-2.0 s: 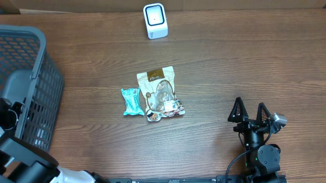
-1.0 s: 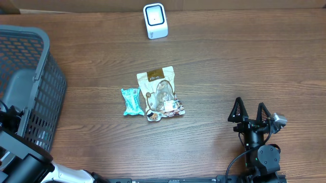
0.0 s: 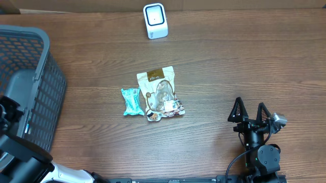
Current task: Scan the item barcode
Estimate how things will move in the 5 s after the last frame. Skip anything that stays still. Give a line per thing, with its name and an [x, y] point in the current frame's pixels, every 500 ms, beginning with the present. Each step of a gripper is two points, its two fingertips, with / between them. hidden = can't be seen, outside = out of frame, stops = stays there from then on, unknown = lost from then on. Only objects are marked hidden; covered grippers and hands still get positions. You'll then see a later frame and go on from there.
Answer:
small teal tissue pack: [28, 128] [25, 79] [77, 65] [152, 85] [184, 88] [190, 94] stops
robot's left gripper: [22, 117]/[22, 116] outside [96, 58]/[96, 58] [162, 69]/[162, 69] [186, 81]/[190, 81] [173, 70]/[199, 70] [49, 57]/[81, 37] outside/[11, 79] outside/[10, 119] [2, 153]/[20, 129] [12, 148]/[21, 135]

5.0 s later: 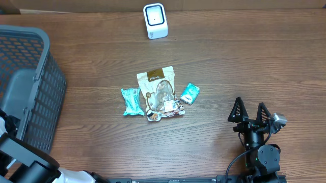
small orange tissue pack: hidden hidden hidden hidden hidden hidden hidden hidden [114, 78] [129, 88] [148, 100]
robot's left gripper: [11, 148]/[21, 135] [17, 139]/[20, 135] [19, 143]/[29, 128] [6, 146]/[16, 130] [15, 150]/[24, 137] [20, 148]/[23, 144] [19, 139]/[19, 139] [12, 71]/[12, 71] [94, 63]/[94, 63] [138, 95]/[138, 95] [142, 99]/[158, 98]

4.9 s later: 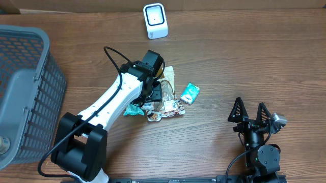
grey plastic basket: [29, 95] [29, 95] [29, 95] [29, 95] [29, 95] [28, 97] [28, 99] [27, 102] stops
jar with green lid: [3, 145] hidden hidden hidden hidden hidden hidden [3, 142] [4, 135] [5, 129] [5, 126]
robot's left gripper: [143, 99]/[157, 98] [138, 95]/[155, 93] [52, 62]/[78, 47] outside outside/[2, 113] outside outside outside outside/[6, 118] outside outside

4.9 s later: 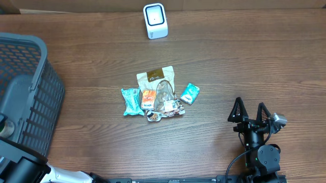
grey plastic basket: [27, 102] [27, 102] [27, 102] [27, 102] [27, 102] [27, 102] [27, 102] [27, 102] [27, 102] [25, 99] [23, 96]
jar with green lid: [5, 127] [7, 121] [0, 90] [21, 40] [67, 64] [113, 88] [116, 87] [121, 79] stops
robot's left gripper: outside outside/[1, 113] outside [26, 23]/[36, 15] [95, 60]/[109, 56] [105, 82]/[118, 80] [109, 80]/[120, 78] [114, 77]/[127, 75] [109, 68]/[133, 63] [77, 61]/[107, 55] [48, 63]/[77, 58]

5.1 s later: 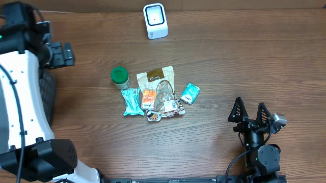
robot's left gripper: [39, 66]/[69, 60] [43, 63]/[71, 57] [71, 56]/[101, 51] [91, 63]/[120, 57] [91, 64]/[120, 57] [81, 57]/[112, 51] [77, 56]/[109, 51] [68, 46]/[102, 45] [61, 43]/[96, 49] stops
robot's right gripper: [238, 99]/[260, 104] [238, 99]/[260, 104] [238, 99]/[260, 104] [238, 99]/[260, 104] [238, 99]/[260, 104] [238, 99]/[260, 104] [238, 99]/[260, 104] [238, 99]/[260, 104] [239, 99]/[260, 104] [232, 100]/[253, 102] [225, 100]/[250, 97]

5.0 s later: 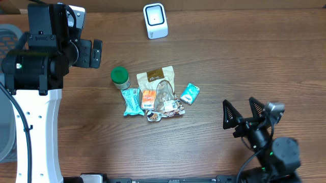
small teal tissue pack: [190, 94] [190, 94] [190, 94] [190, 94] [190, 94] [190, 94] [190, 92] [190, 93] [191, 93] [200, 92] [205, 90]
robot's left gripper: [61, 43]/[96, 49] [61, 42]/[96, 48] [55, 43]/[91, 46] [8, 63]/[41, 51] [10, 62]/[43, 50] stops
robot's right gripper: [225, 101]/[249, 98] [208, 87]/[231, 85] [202, 86]/[225, 86] [200, 85]/[217, 91] [194, 94]/[200, 98] [187, 99]/[192, 102] [193, 92]/[205, 93] [181, 79]/[187, 81] [174, 88]/[181, 91] [188, 92]/[195, 95] [199, 76]/[209, 78]

